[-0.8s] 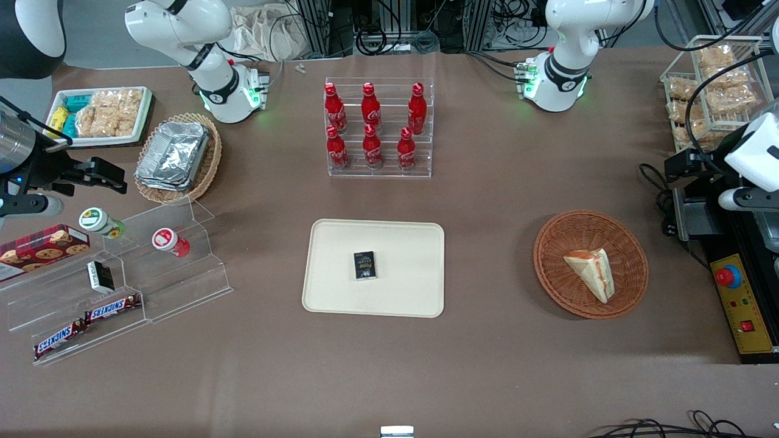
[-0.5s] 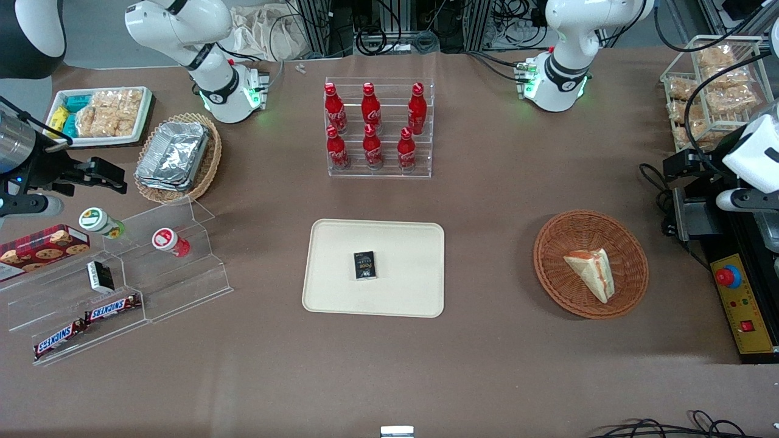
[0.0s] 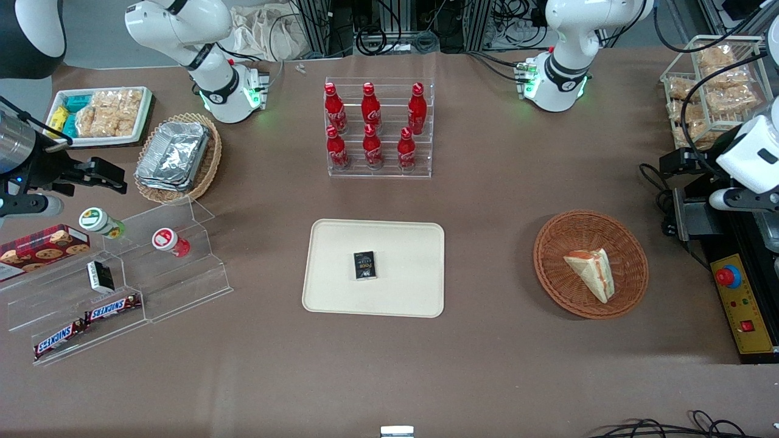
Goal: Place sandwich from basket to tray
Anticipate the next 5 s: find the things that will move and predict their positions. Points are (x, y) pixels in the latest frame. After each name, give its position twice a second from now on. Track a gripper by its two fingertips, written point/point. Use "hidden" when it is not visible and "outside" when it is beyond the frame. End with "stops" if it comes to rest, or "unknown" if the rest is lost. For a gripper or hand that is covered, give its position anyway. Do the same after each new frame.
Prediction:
wrapped triangular sandwich: (592, 271) (592, 271) (592, 271) (592, 271) (592, 271) (592, 271) (592, 271) (592, 272) (592, 272) (589, 264) (586, 253)
gripper: (662, 180)/(714, 182) (662, 179)/(713, 181) (659, 205)/(705, 209) (625, 243)/(665, 244) (600, 264)/(636, 261) (592, 280)/(624, 271) (587, 282)/(615, 269) (586, 276)/(612, 264) (595, 273)/(602, 269) (608, 260)/(612, 258) (635, 237)/(640, 235)

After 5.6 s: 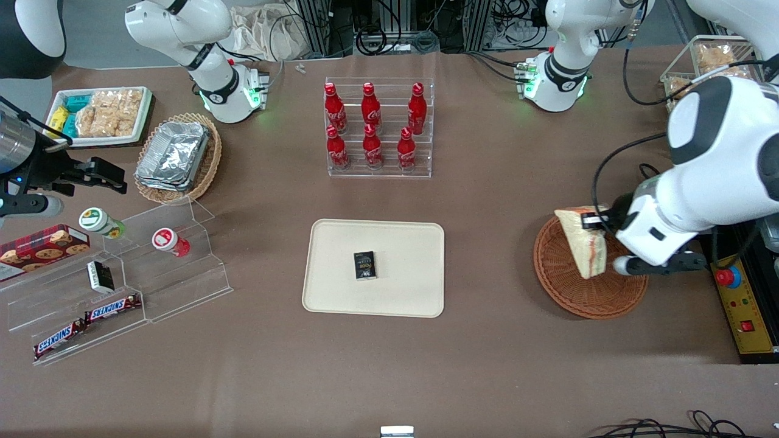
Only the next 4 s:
wrapped triangular sandwich: (583, 240) (526, 253) (469, 265) (433, 268) (424, 268) stops
gripper: (585, 230)/(590, 230) (510, 234)/(515, 235) (461, 251)/(466, 252) (428, 261)/(432, 261) (424, 261)/(429, 262) (414, 259)/(441, 262) (437, 262)/(473, 263) (531, 229)/(575, 233) (620, 204)/(672, 208)

